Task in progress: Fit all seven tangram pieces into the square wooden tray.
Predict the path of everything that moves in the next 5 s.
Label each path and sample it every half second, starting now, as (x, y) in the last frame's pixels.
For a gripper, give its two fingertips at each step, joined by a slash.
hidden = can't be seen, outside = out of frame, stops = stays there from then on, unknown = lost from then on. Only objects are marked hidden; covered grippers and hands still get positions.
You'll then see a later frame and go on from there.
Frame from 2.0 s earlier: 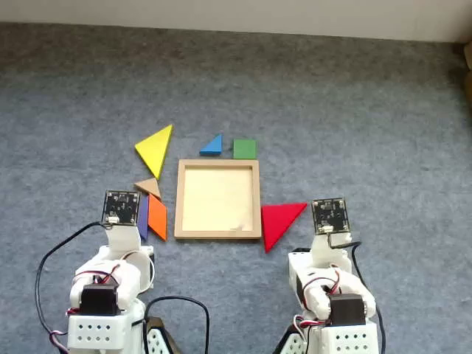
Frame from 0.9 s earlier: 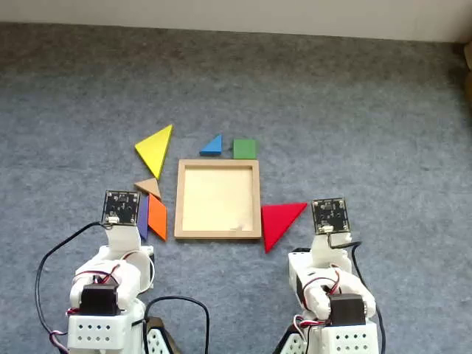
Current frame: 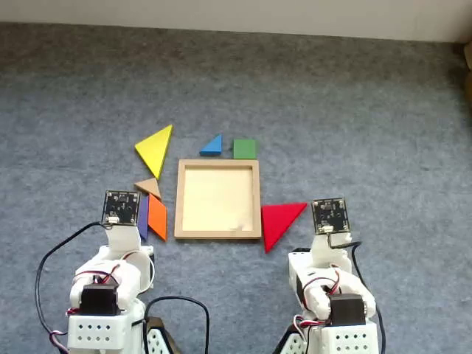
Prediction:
right gripper: (302, 251)/(312, 251) (302, 251)/(312, 251) (302, 251)/(312, 251) (302, 251)/(312, 251) (302, 251)/(312, 251) (302, 251)/(312, 251) (306, 233)/(316, 234) (314, 216)/(325, 216) (308, 206)/(322, 207) (284, 205)/(302, 209) (272, 204)/(293, 209)

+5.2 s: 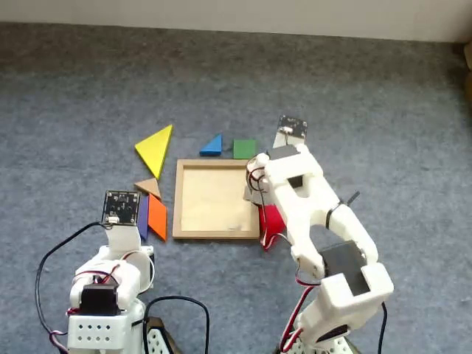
red triangle: (277, 220) (275, 219) (282, 223) (289, 227) (308, 230) (309, 230) (309, 230) (309, 230) (310, 230) (310, 231) (309, 236)
right gripper: (267, 204)/(289, 209) (264, 204)/(286, 209) (263, 210)/(285, 211) (263, 216)/(285, 213) (290, 221)/(315, 217) (289, 232)/(318, 227) (287, 230)/(318, 225) (286, 226)/(318, 221) (289, 226)/(318, 221) (290, 229)/(318, 223) (292, 235)/(317, 229)

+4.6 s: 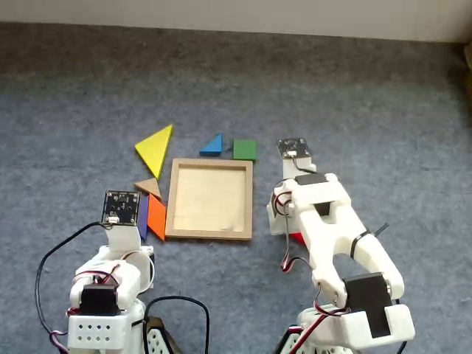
right gripper: (290, 229)/(318, 223) (293, 236)/(316, 231) (280, 215)/(310, 209) (277, 219)/(309, 212) (277, 222)/(309, 215) (282, 226)/(315, 221) (288, 234)/(320, 228) (289, 232)/(320, 227) (290, 229)/(319, 224) (290, 226)/(319, 222) (290, 223)/(319, 220)

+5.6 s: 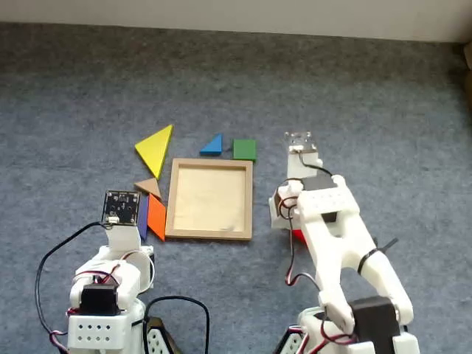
red triangle: (310, 230) (310, 230) (310, 230) (311, 230) (312, 229) (312, 229) (312, 228) (312, 226) (311, 219) (311, 212) (312, 208)
right gripper: (291, 221)/(319, 218) (289, 221)/(318, 218) (287, 222)/(318, 219) (288, 225)/(319, 222) (293, 231)/(322, 227) (293, 229)/(321, 225) (293, 227)/(320, 223) (293, 223)/(318, 219) (290, 215)/(316, 211) (287, 206)/(315, 202) (290, 207)/(319, 203)

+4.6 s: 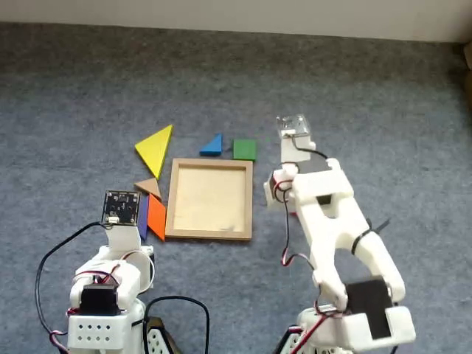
right gripper: (286, 204)/(314, 200) (291, 208)/(320, 204) (291, 207)/(320, 203) (296, 206)/(322, 202) (296, 206)/(322, 202) (296, 210)/(322, 205) (297, 210)/(323, 204) (291, 208)/(321, 202) (292, 214)/(323, 207) stops

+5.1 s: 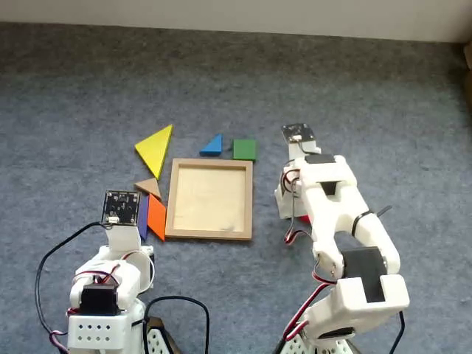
red triangle: (313, 208) (313, 208) (310, 215) (309, 227) (308, 228) (308, 228) (308, 235) (307, 251) (308, 254) (310, 254) (312, 251)
right gripper: (296, 215)/(324, 206) (296, 210)/(321, 204) (298, 211)/(318, 205) (298, 214)/(317, 209) (291, 225)/(315, 218) (295, 235)/(319, 226) (296, 233)/(317, 225) (293, 229)/(315, 221) (292, 261)/(314, 249) (297, 261)/(319, 249) (300, 254)/(322, 242)

